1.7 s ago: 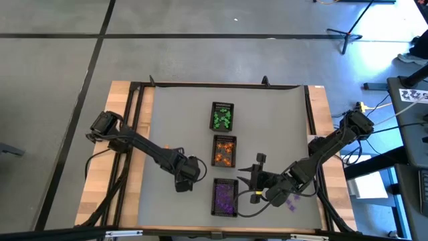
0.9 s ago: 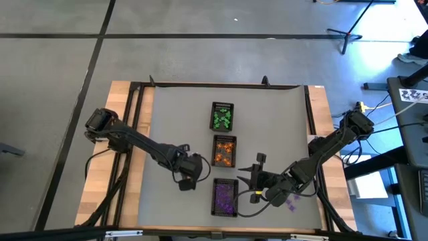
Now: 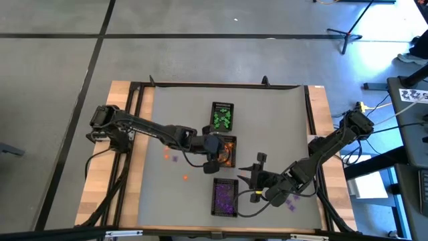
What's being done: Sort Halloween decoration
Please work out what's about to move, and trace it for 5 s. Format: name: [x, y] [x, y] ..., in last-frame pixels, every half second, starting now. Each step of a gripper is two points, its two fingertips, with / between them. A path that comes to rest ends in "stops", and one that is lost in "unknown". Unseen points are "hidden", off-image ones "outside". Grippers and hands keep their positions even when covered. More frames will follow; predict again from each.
small orange pumpkin: hidden hidden hidden hidden [245, 173] [243, 174] hidden hidden [225, 152] [222, 154] [221, 154]
robot's left gripper: [224, 149]/[224, 152] [215, 168]/[214, 173] [201, 164]/[201, 170] [199, 157]/[199, 163] stops
robot's right gripper: [238, 175]/[239, 169] [244, 180]/[245, 174] [246, 178]/[248, 173] [243, 175]/[245, 169] [244, 171]/[245, 170] [243, 178]/[246, 170] [244, 173]/[244, 172] [238, 164]/[238, 163] [224, 155]/[225, 150] [227, 170]/[229, 161] [232, 176]/[233, 167]

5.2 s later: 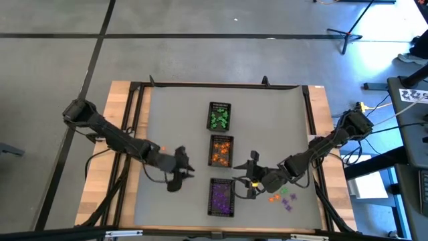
robot's left gripper: [195, 171]/[195, 176] [183, 178]/[183, 182] [182, 176]/[182, 178] [192, 170]/[192, 170] [202, 173]/[202, 173] [192, 175]/[191, 180] [193, 171]/[192, 177] [194, 169]/[194, 169] [208, 165]/[208, 165] [220, 154]/[220, 159] [184, 151]/[185, 157]

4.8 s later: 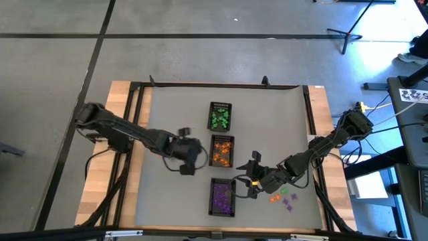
small purple spider: hidden hidden hidden hidden [207, 184] [217, 194] [224, 200] stops
robot's left gripper: [199, 148]/[200, 155] [175, 157]/[176, 163] [171, 157]/[172, 162] [174, 161]/[174, 162] [192, 167]/[192, 167] [220, 201]/[220, 201] [218, 189]/[216, 196] [188, 164]/[188, 170] [163, 149]/[166, 153] [162, 145]/[164, 149] [165, 148]/[165, 149]

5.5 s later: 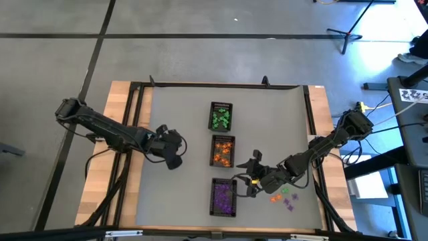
robot's left gripper: [181, 146]/[181, 146] [171, 154]/[172, 157] [172, 153]/[173, 157] [182, 154]/[182, 154] [214, 155]/[214, 155] [222, 149]/[222, 156] [193, 145]/[194, 152] [170, 159]/[172, 166] [161, 159]/[164, 164] [161, 157]/[164, 161] [171, 158]/[171, 158]
robot's right gripper: [234, 175]/[236, 166] [235, 175]/[236, 167] [234, 175]/[236, 167] [234, 175]/[236, 167] [234, 175]/[236, 167] [234, 174]/[236, 165] [239, 176]/[241, 167] [251, 174]/[251, 165] [249, 166]/[249, 158] stops

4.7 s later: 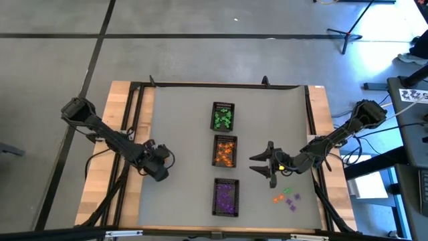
gray mat: [230, 156] [230, 156] [230, 156] [230, 156] [230, 156] [230, 156] [230, 156] [230, 156] [226, 156] [212, 158] [211, 159]
black basket of green decorations: [223, 116] [223, 116] [223, 116] [223, 116] [223, 116] [223, 116] [223, 116] [223, 116] [219, 116] [203, 118] [198, 118]
black basket of orange decorations: [225, 151] [225, 151] [225, 151] [225, 151] [225, 151] [225, 151] [225, 151] [225, 151] [221, 151] [203, 152] [198, 154]
black basket of purple decorations: [226, 197] [226, 197] [226, 197] [226, 197] [226, 197] [226, 197] [226, 197] [226, 197] [221, 197] [202, 199] [194, 201]
small orange pumpkin: [226, 151] [226, 151] [226, 151] [226, 151] [226, 151] [226, 151] [226, 151] [226, 151] [222, 151] [205, 152] [199, 154]
small orange pumpkin: [225, 154] [225, 154] [225, 154] [225, 154] [225, 154] [225, 154] [225, 154] [225, 154] [221, 154] [204, 155] [199, 157]
small orange pumpkin: [225, 160] [225, 160] [225, 160] [225, 160] [225, 160] [225, 160] [225, 160] [225, 160] [221, 160] [203, 161] [197, 163]
small orange pumpkin: [221, 149] [221, 149] [221, 149] [221, 149] [221, 149] [221, 149] [221, 149] [221, 149] [217, 149] [199, 150] [194, 152]
small orange pumpkin: hidden hidden hidden hidden hidden [223, 157] [222, 153] [222, 153] [218, 153] [201, 154] [195, 156]
small purple spider: [227, 200] [227, 200] [227, 200] [227, 200] [227, 200] [227, 200] [227, 200] [227, 200] [221, 200] [202, 202] [195, 204]
small green skull: [288, 190] [288, 190] [288, 190] [288, 190] [288, 190] [288, 190] [288, 190] [288, 190] [283, 191] [268, 193] [265, 196]
robot's left gripper: [165, 159]/[165, 160] [172, 156]/[172, 157] [168, 150]/[171, 156] [167, 152]/[169, 155] [186, 152]/[186, 152] [224, 157]/[224, 157] [222, 151]/[223, 156] [185, 148]/[186, 152] [164, 153]/[166, 156] [151, 148]/[154, 150] [182, 146]/[183, 147]

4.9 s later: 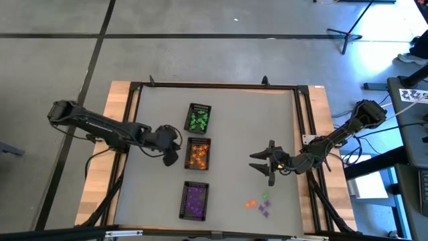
small green skull: [265, 196] [265, 196] [265, 196] hidden hidden hidden hidden hidden hidden [201, 116] [200, 116]
robot's left gripper: [178, 147]/[179, 149] [182, 138]/[182, 138] [179, 139]/[179, 139] [175, 136]/[175, 136] stops
robot's right gripper: [249, 164]/[250, 156] [247, 174]/[247, 165] [259, 183]/[259, 175] [261, 195]/[260, 186] [267, 207]/[267, 198] [267, 196]/[267, 188] [265, 186]/[265, 185] [238, 162]/[238, 162] [207, 118]/[208, 117] [204, 117]/[206, 111] [234, 162]/[234, 153]

